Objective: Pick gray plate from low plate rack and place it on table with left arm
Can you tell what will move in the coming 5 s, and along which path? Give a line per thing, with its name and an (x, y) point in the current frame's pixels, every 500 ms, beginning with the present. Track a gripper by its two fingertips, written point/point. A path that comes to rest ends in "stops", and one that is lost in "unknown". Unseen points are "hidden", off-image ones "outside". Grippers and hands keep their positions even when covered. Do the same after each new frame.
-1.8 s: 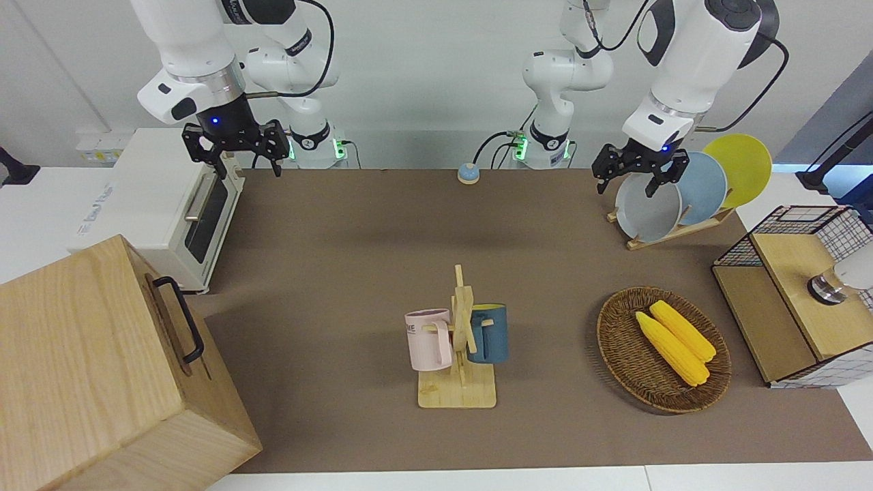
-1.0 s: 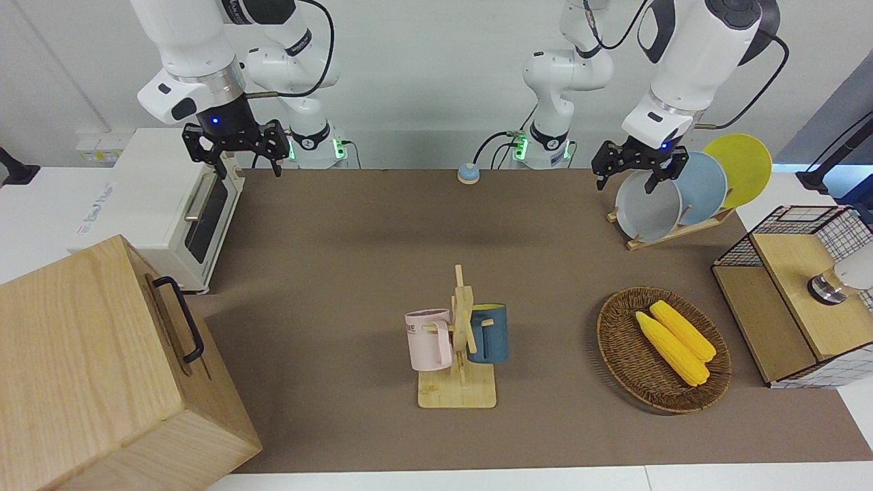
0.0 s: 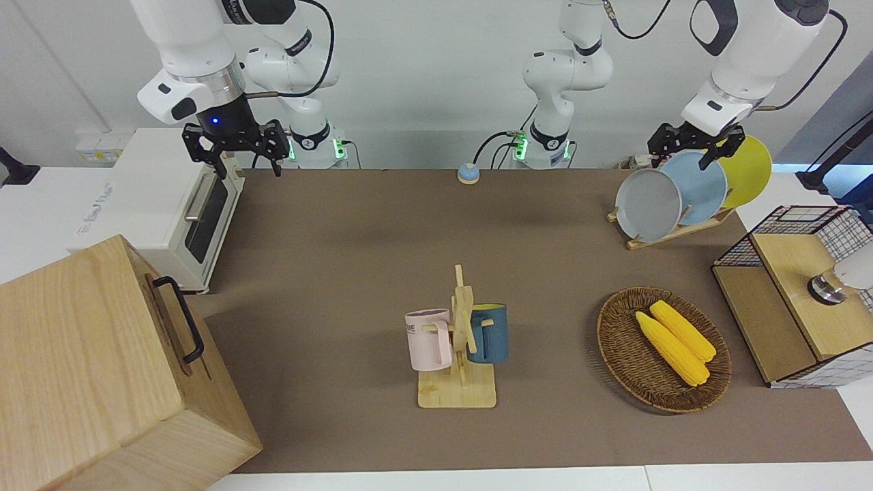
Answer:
gray plate: (648, 206) (648, 206) (648, 206) (648, 206) (648, 206) (648, 206) (648, 206) (648, 204) (649, 202) (651, 195) (657, 179)
robot's left gripper: (655, 165)/(698, 166) (650, 169)/(692, 169) (652, 181)/(692, 182) (652, 187)/(691, 188) (649, 192)/(688, 192) (648, 199)/(686, 199) (648, 200)/(683, 200) (660, 203)/(669, 203) (662, 203)/(666, 203) (664, 198)/(667, 198) (674, 174)/(678, 174)

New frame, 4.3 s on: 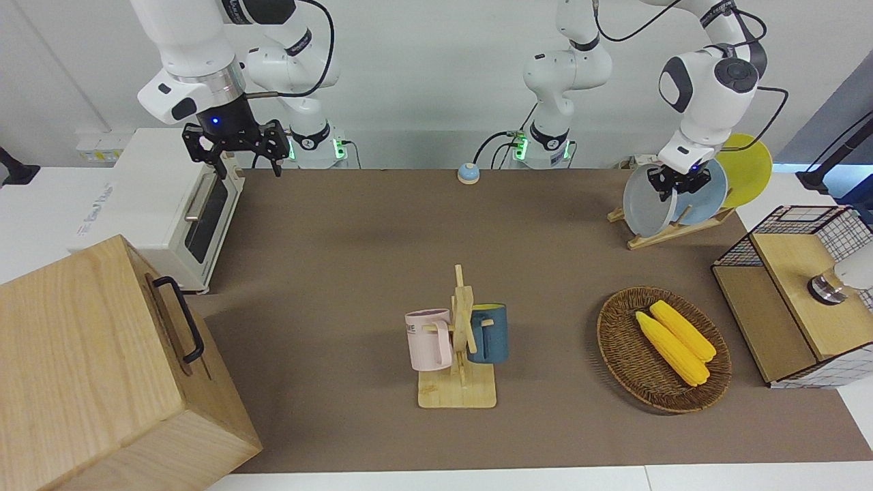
gray plate: (649, 200) (655, 184) (654, 170) (629, 161) (595, 160) (577, 173) (570, 189) (568, 196) (566, 198) (554, 201) (554, 205)
robot's left gripper: (662, 202)/(665, 202) (674, 181)/(678, 181) (669, 162)/(672, 162) (638, 160)/(641, 160) (606, 164)/(608, 165) (591, 180)/(594, 181) (591, 192)/(593, 193) (584, 200)/(585, 201) (570, 202)/(572, 203) stops

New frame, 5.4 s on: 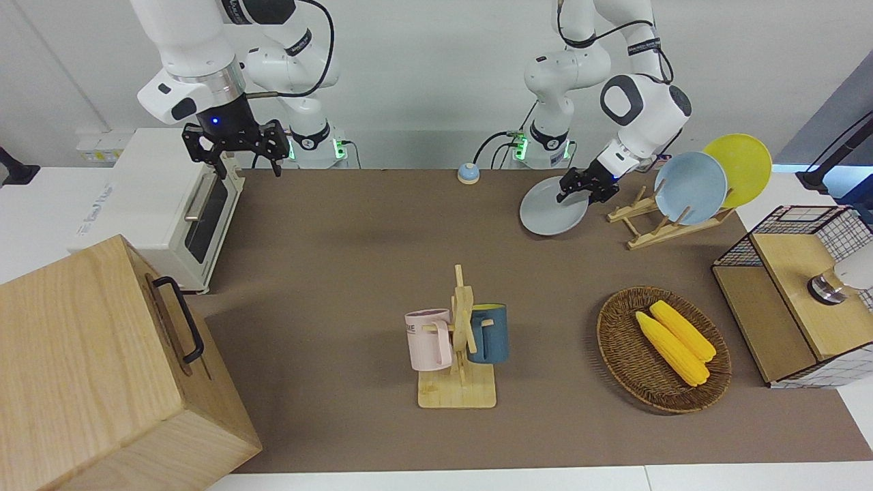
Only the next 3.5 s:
robot's left gripper: (561, 203)/(577, 208) (560, 200)/(587, 208) (573, 199)/(604, 207) (593, 168)/(630, 173) (597, 141)/(636, 146) (600, 143)/(640, 147) (592, 151)/(633, 154) (591, 159)/(632, 164)

